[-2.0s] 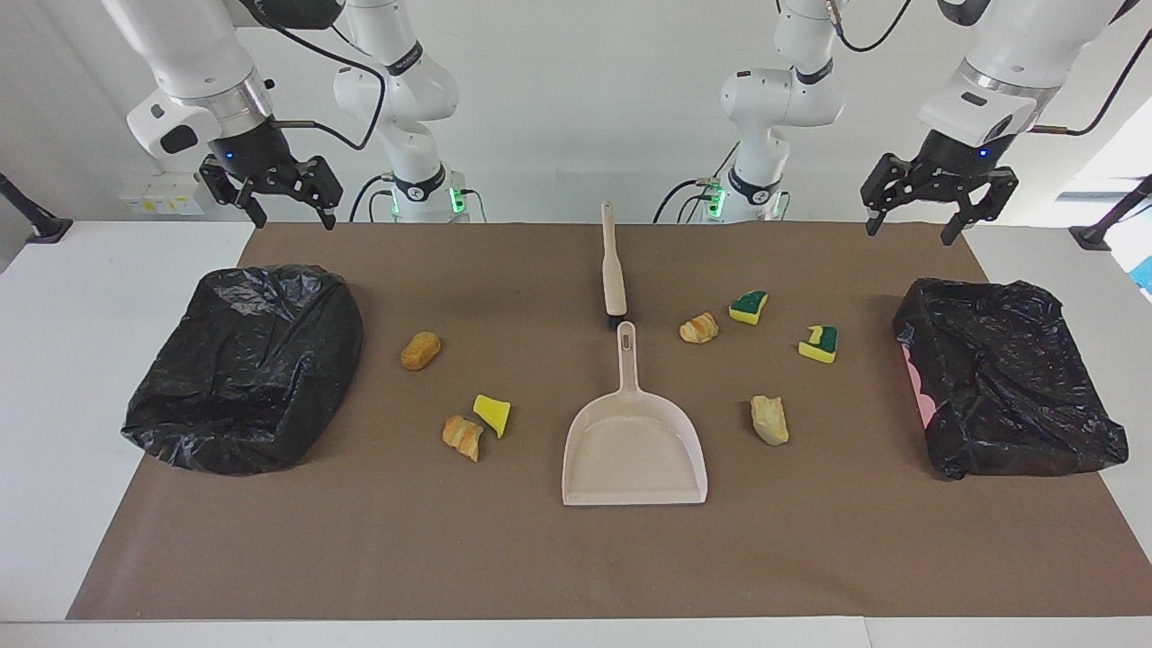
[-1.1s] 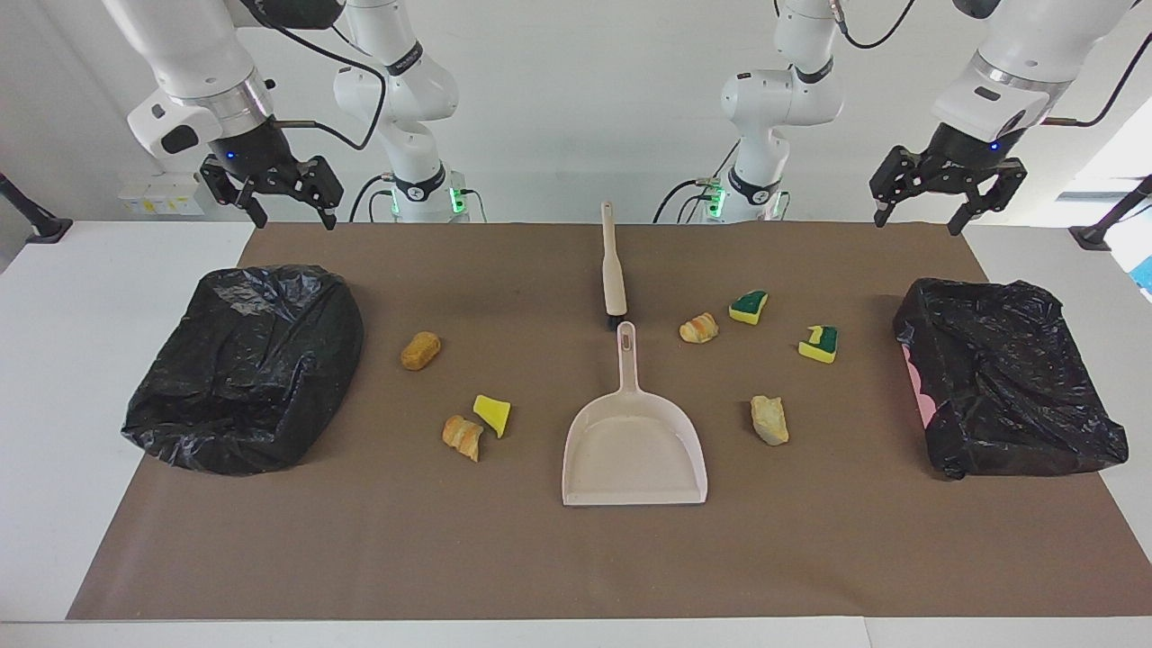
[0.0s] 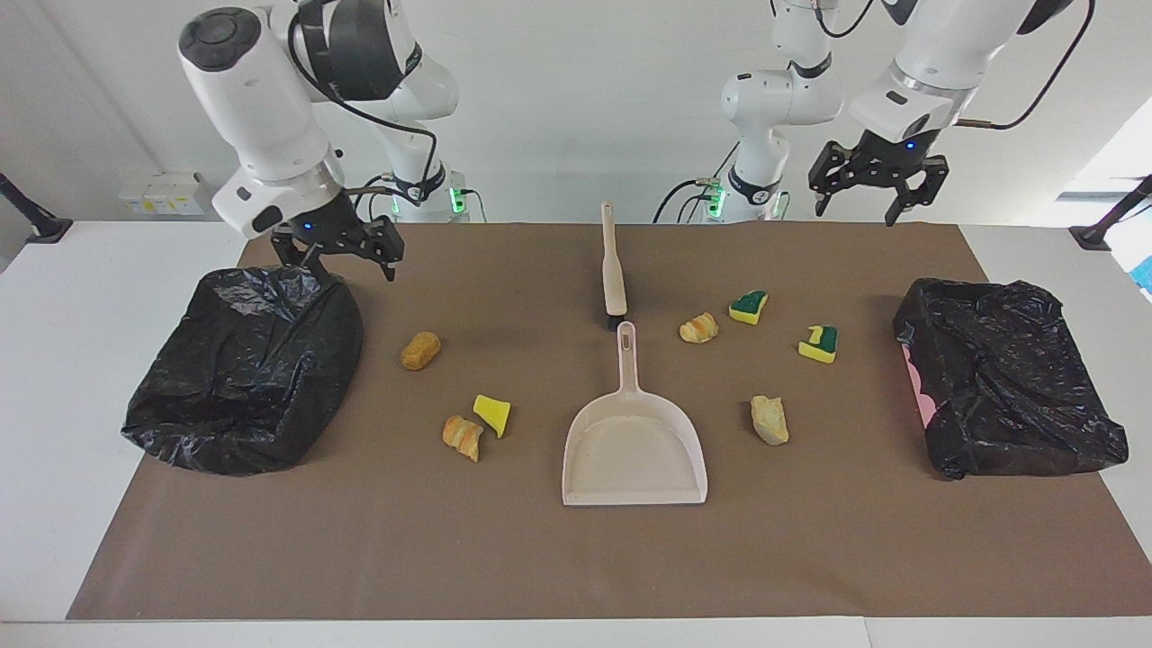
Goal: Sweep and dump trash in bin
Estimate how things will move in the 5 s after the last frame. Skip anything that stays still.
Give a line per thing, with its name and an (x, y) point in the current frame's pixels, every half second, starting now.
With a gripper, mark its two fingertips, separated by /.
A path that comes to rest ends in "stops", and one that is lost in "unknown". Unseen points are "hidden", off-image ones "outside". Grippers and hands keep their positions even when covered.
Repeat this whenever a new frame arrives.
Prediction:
beige dustpan: (634, 437) (634, 437) (634, 437) (634, 437) (634, 437) (633, 438) (631, 439) (630, 439) (621, 435) (599, 421) (593, 394)
beige hand brush with black bristles: (612, 270) (612, 270) (612, 270) (612, 270) hidden hidden hidden hidden (668, 288) (698, 304) (739, 343)
small croissant piece: (698, 328) (698, 328) (698, 328) (698, 328) (698, 328) (698, 328) (698, 328) (698, 328) (698, 328) (703, 332) (732, 362)
robot's left gripper: (821, 212)/(886, 221) (728, 217)/(784, 224) (665, 215)/(714, 222) (615, 227)/(659, 230) (601, 229)/(640, 232) (601, 232)/(629, 234) (606, 234)/(623, 235) (613, 233)/(624, 234) (662, 242)/(674, 243) (694, 255)/(706, 258) (740, 294)/(752, 297)
robot's right gripper: (327, 281)/(390, 277) (438, 336)/(495, 331) (532, 355)/(586, 353) (578, 362)/(629, 364) (592, 376)/(642, 377) (597, 379)/(637, 380) (603, 381)/(628, 381) (595, 373)/(619, 373) (593, 368)/(610, 365) (568, 355)/(586, 351) (543, 337)/(558, 329)

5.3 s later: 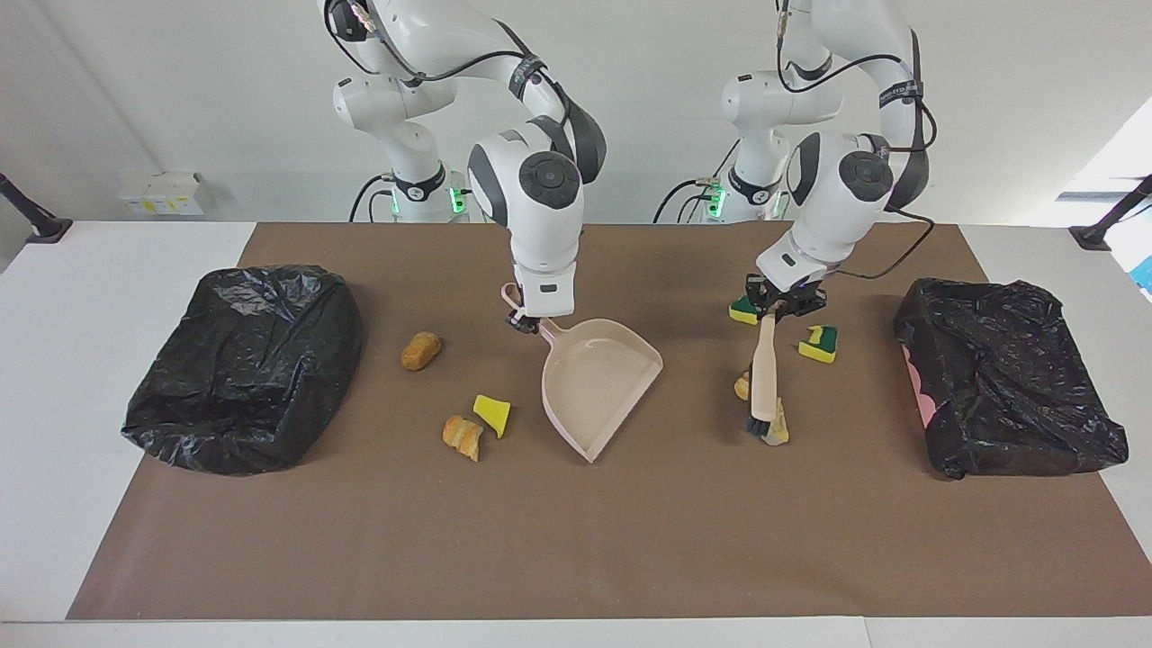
beige dustpan: (592, 376) (589, 352) (590, 346) stops
beige hand brush with black bristles: (763, 369) (807, 386) (814, 392) (759, 373) (690, 343) (648, 321) (675, 321) (797, 322) (850, 313) (847, 303) (784, 304)
small croissant piece: (752, 383) (754, 382) (754, 382) (726, 363) (669, 337) (622, 321) (612, 317) stops
pale bread chunk: (769, 419) (769, 419) (769, 419) (723, 396) (666, 370) (610, 346) (594, 338) stops
notched green and yellow sponge piece: (819, 344) (819, 344) (819, 344) (819, 344) (819, 344) (819, 344) (819, 344) (819, 344) (819, 344) (819, 344) (780, 348)
robot's left gripper: (760, 318)/(773, 321) (803, 329)/(818, 332) (815, 341)/(830, 343) (765, 326)/(778, 330) (698, 298)/(710, 301) (641, 267)/(653, 270) (657, 268)/(669, 269) (767, 274)/(780, 271) (824, 272)/(836, 267) (812, 265)/(824, 260) (755, 263)/(767, 259)

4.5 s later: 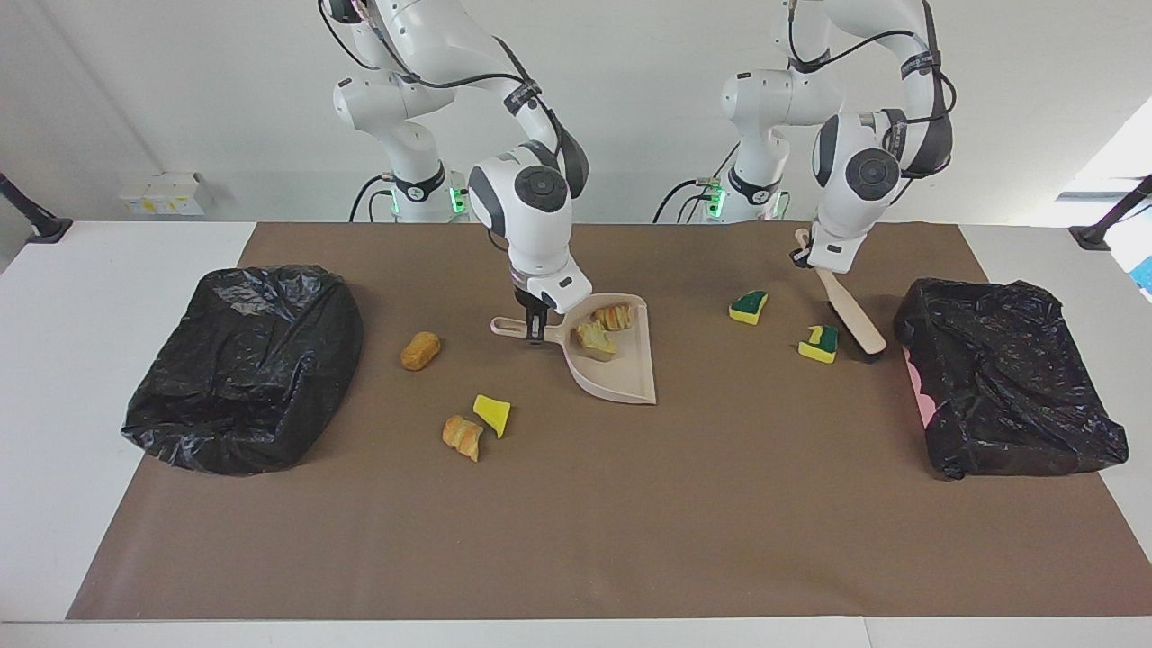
beige dustpan: (598, 346) (598, 346) (598, 346) (598, 346) (598, 346) (598, 346) (583, 353) (536, 353) (466, 344) (372, 328) (281, 322)
beige hand brush with black bristles: (846, 302) (780, 305) (726, 313) (676, 313) (635, 318) (648, 336) (671, 335) (675, 314) (638, 278) (616, 260) (611, 256)
small croissant piece: (612, 317) (612, 317) (612, 317) (612, 317) (600, 319) (597, 320) (584, 328) (540, 324) (473, 312) (384, 298) (297, 293)
pale bread chunk: (594, 338) (594, 338) (594, 338) (594, 338) (586, 345) (585, 349) (572, 357) (525, 357) (454, 350) (361, 338) (268, 328)
green and yellow sponge piece: (749, 308) (744, 308) (697, 313) (653, 312) (632, 310) (631, 317) (626, 329) (585, 326) (516, 311) (423, 296) (334, 298)
notched green and yellow sponge piece: (819, 344) (775, 348) (711, 355) (653, 351) (610, 359) (606, 368) (591, 378) (543, 380) (473, 372) (381, 358) (286, 352)
robot's left gripper: (809, 266)/(821, 260) (751, 263)/(763, 259) (697, 275)/(709, 274) (661, 274)/(673, 274) (619, 271)/(631, 273) (629, 288)/(642, 289) (646, 284)/(659, 284) (662, 275)/(675, 274) (626, 238)/(638, 237) (601, 219)/(612, 219) (599, 221)/(610, 221)
robot's right gripper: (536, 343)/(537, 329) (536, 343)/(537, 329) (536, 343)/(537, 329) (536, 343)/(537, 329) (536, 343)/(537, 329) (535, 343)/(536, 329) (525, 348)/(527, 333) (472, 350)/(475, 334) (395, 348)/(398, 331) (299, 342)/(302, 325) (192, 318)/(196, 301)

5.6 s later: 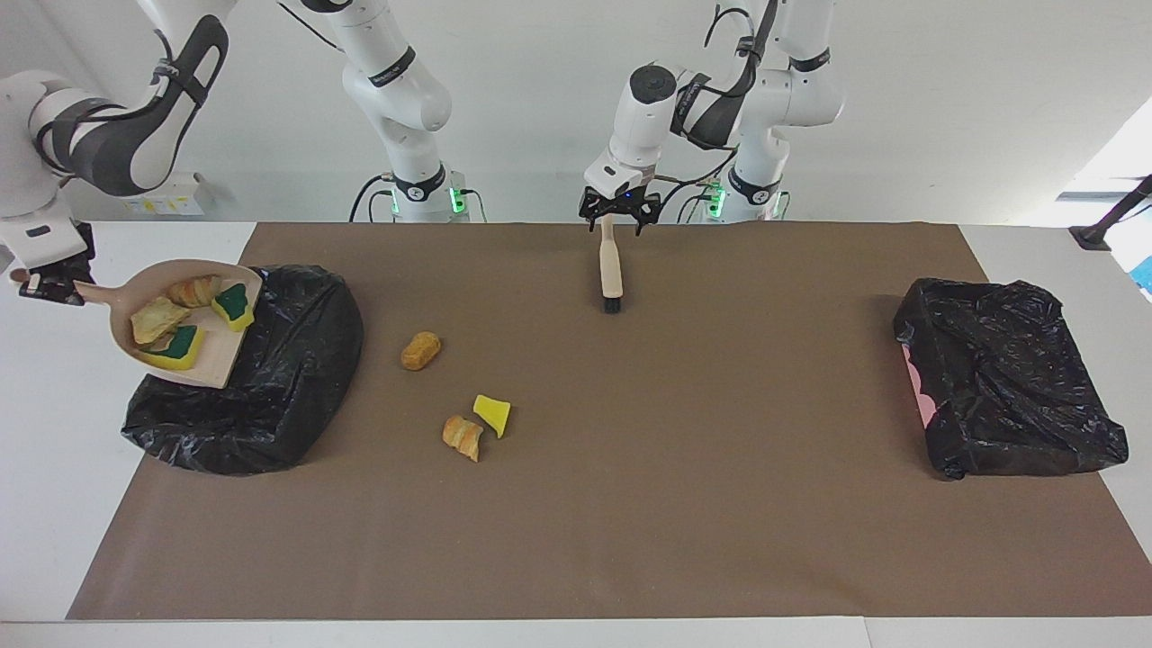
beige dustpan: (175, 319) (166, 326) (156, 304) (146, 293) (221, 308) (334, 337) (436, 368) (505, 391) (566, 412) (588, 424) (596, 428)
small croissant piece: (196, 290) (201, 303) (239, 300) (263, 303) hidden hidden (266, 304) stops
pale bread chunk: (158, 319) (179, 336) (240, 340) (241, 337) hidden hidden (239, 337) stops
green and yellow sponge piece: (232, 306) (238, 325) (268, 322) (275, 323) hidden hidden (275, 324) stops
notched green and yellow sponge piece: (175, 347) (188, 367) (241, 372) stops
robot's left gripper: (592, 231)/(635, 235) (656, 285)/(708, 290) (776, 284)/(836, 291) (855, 230)/(924, 240) (871, 215)/(941, 224) (864, 215)/(934, 224) (871, 220)/(940, 230) (874, 217)/(943, 226) (882, 220)/(950, 228) stops
robot's right gripper: (76, 302)/(86, 286) (67, 307)/(78, 290) (68, 283)/(75, 266) (36, 266)/(44, 249) (108, 286)/(115, 269) (247, 312)/(255, 296) (379, 333)/(392, 320) (472, 333)/(489, 326) (550, 341)/(567, 339) (585, 367)/(606, 366) (575, 341)/(625, 340)

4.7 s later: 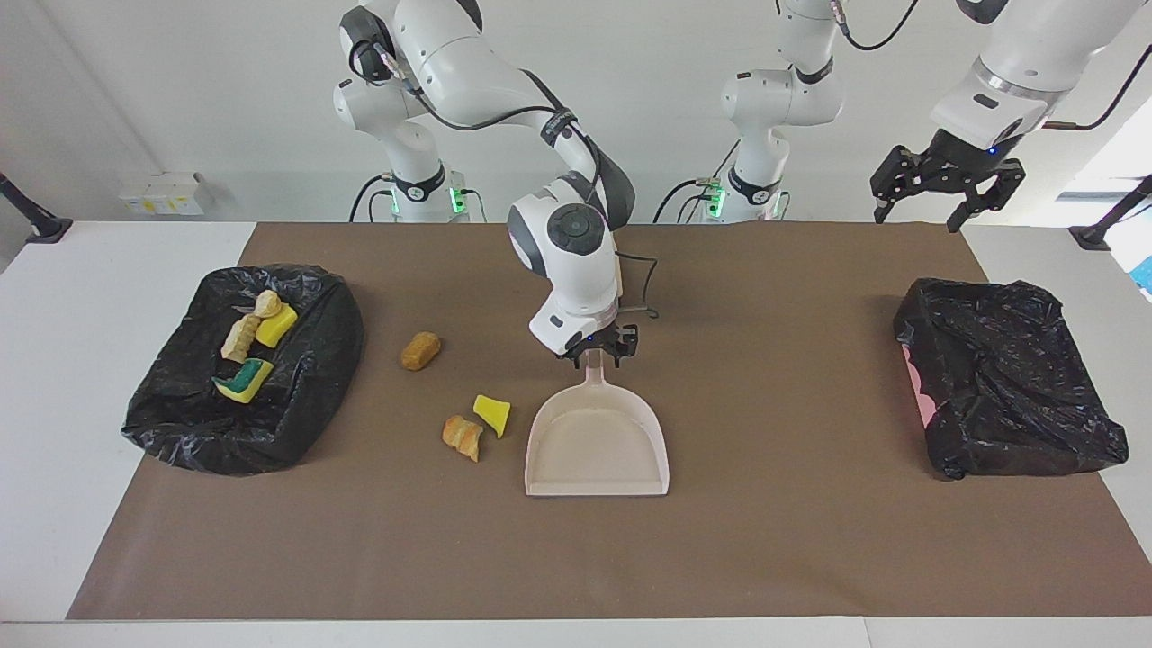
beige dustpan: (596, 428) (596, 428) (596, 428) (596, 428) (596, 428) (596, 428) (599, 430) (603, 432) (611, 434) (606, 422) (599, 399)
beige hand brush with black bristles: (610, 254) (610, 254) (610, 254) (610, 254) hidden hidden hidden hidden (585, 273) (515, 285) (436, 296)
robot's left gripper: (883, 219)/(951, 227) (879, 225)/(948, 234) (786, 271)/(850, 281) (676, 302)/(734, 309) (599, 332)/(652, 334) (571, 344)/(620, 345) (583, 348)/(605, 348) (592, 349)/(608, 349) (635, 348)/(651, 352) (666, 349)/(679, 358) (682, 351)/(689, 365)
robot's right gripper: (580, 366)/(613, 365) (589, 312)/(638, 311) (592, 257)/(636, 258) (582, 226)/(621, 227) (587, 223)/(617, 224) (590, 221)/(618, 222) (595, 223)/(615, 224) (602, 227)/(614, 227) (589, 240)/(601, 241) (524, 238)/(537, 240) (452, 245)/(464, 250)

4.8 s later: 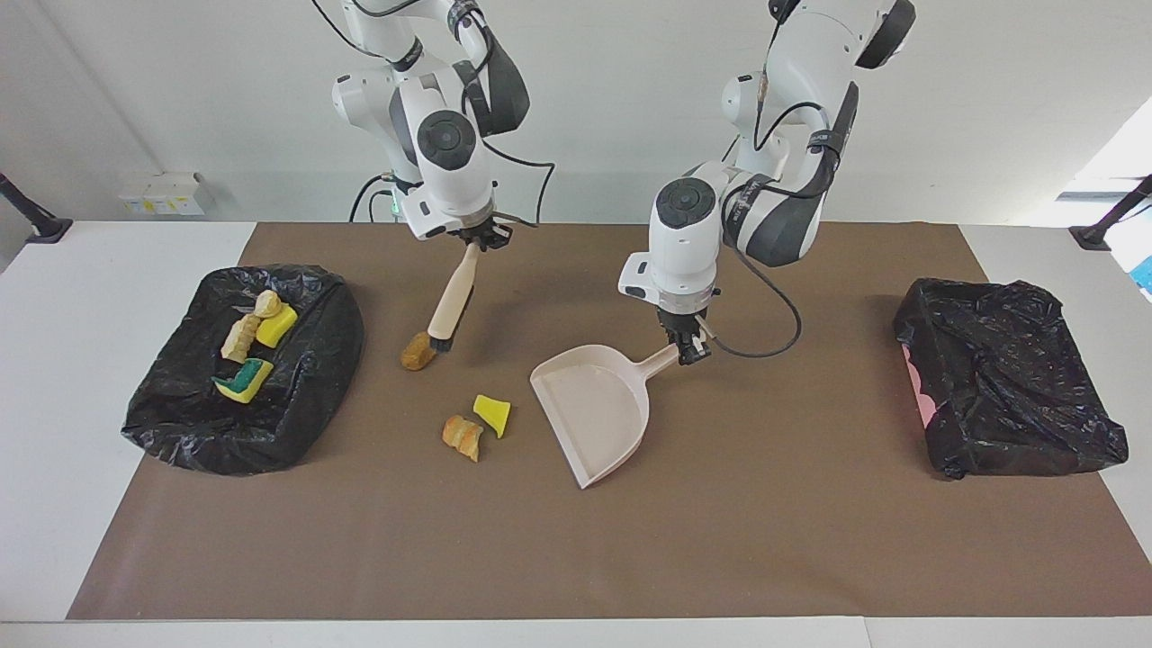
beige hand brush with black bristles: (455, 293) (396, 302) (402, 313) (433, 343) (500, 363) (524, 368) (477, 386) (426, 417) (443, 448) (528, 417) (576, 389)
golden brown nugget: (421, 349) (421, 349) (422, 350) (449, 363) (519, 379) (582, 377) (614, 378) stops
yellow sponge wedge: (491, 414) (491, 414) (491, 414) (491, 414) (524, 424) (561, 429) (570, 430) (571, 430) (585, 436) (599, 428) (616, 410)
striped croissant piece: (463, 436) (463, 436) (463, 436) (463, 436) (475, 449) (486, 457) (486, 457) (486, 457) (488, 457) (547, 413) (585, 376)
robot's right gripper: (472, 243)/(484, 247) (418, 253)/(430, 258) (423, 272)/(434, 277) (448, 297)/(460, 300) (499, 327)/(512, 328) (544, 311)/(557, 308) (471, 334)/(484, 333) (404, 370)/(419, 367) (418, 401)/(432, 397) (490, 382)/(502, 376) (534, 350)/(545, 343)

